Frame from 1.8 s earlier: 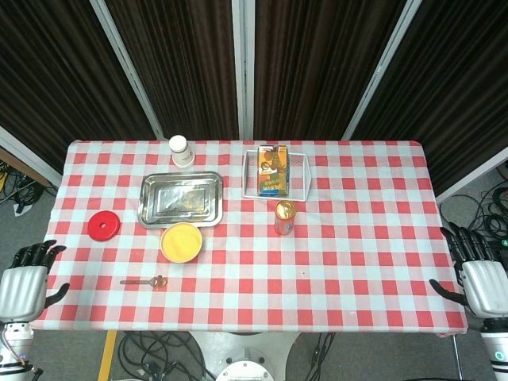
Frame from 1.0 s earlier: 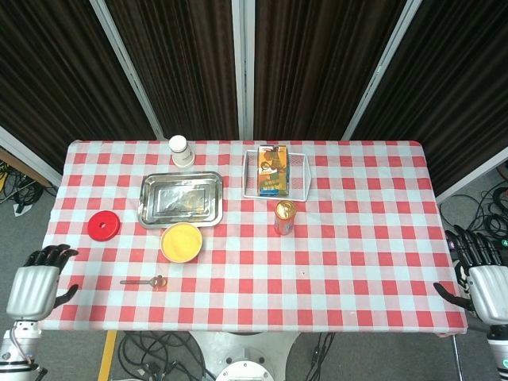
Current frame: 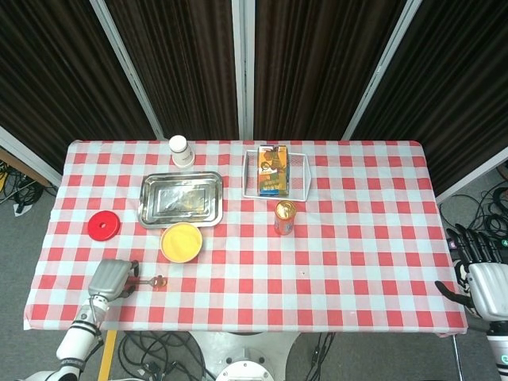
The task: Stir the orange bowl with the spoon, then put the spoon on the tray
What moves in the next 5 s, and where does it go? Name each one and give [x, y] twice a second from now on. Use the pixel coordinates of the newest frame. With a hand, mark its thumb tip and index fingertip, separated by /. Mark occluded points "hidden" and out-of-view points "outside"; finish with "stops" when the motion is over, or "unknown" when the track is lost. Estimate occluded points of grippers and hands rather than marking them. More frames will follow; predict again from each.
metal spoon: [144, 282] [144, 283] [138, 245] [153, 240] [162, 238] [164, 238] [164, 238] [165, 240] [161, 238] [161, 229] [170, 235]
left robot hand: [133, 287]/[136, 275] [134, 284]/[137, 277] [128, 246]/[130, 240] [143, 241]/[145, 234] [151, 240]/[155, 230] [153, 241]/[157, 230] [154, 242]/[156, 233] [154, 241]/[157, 235] [152, 239]/[155, 233] [157, 227]/[161, 221] [167, 233]/[171, 226]
right robot hand: [437, 283]/[448, 230] [437, 282]/[449, 229] [441, 280]/[454, 228] [447, 278]/[462, 225] [451, 276]/[469, 223] [454, 275]/[474, 222] [456, 275]/[476, 221] stops

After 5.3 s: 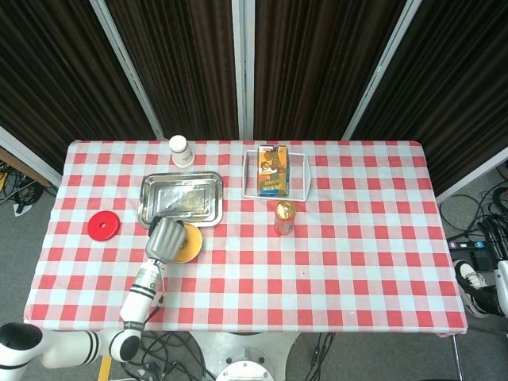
metal spoon: [175, 239] [171, 239] [165, 232] [169, 232] [174, 237] [174, 239] [169, 237] [164, 233] [171, 231] [175, 234] [175, 234]
left robot hand: [172, 237]/[176, 229] [166, 237]/[171, 229] [158, 229]/[163, 222] [167, 229]/[173, 220] [172, 234]/[179, 224] [170, 236]/[178, 226] [164, 234]/[172, 224] [158, 230]/[164, 220] [168, 227]/[175, 218] [175, 227]/[181, 217] [175, 227]/[181, 217]

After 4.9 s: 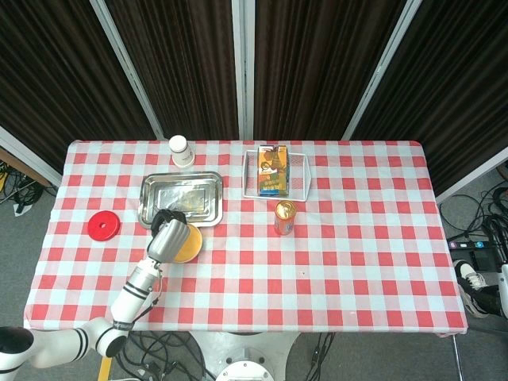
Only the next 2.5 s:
metal spoon: [175, 234] [172, 232] [170, 224] [170, 211] [169, 206] [168, 205]
left robot hand: [176, 227]/[182, 217] [172, 225]/[177, 216] [169, 220]/[174, 211] [162, 213]/[166, 205] [159, 213]/[162, 205] [129, 207]/[131, 184]

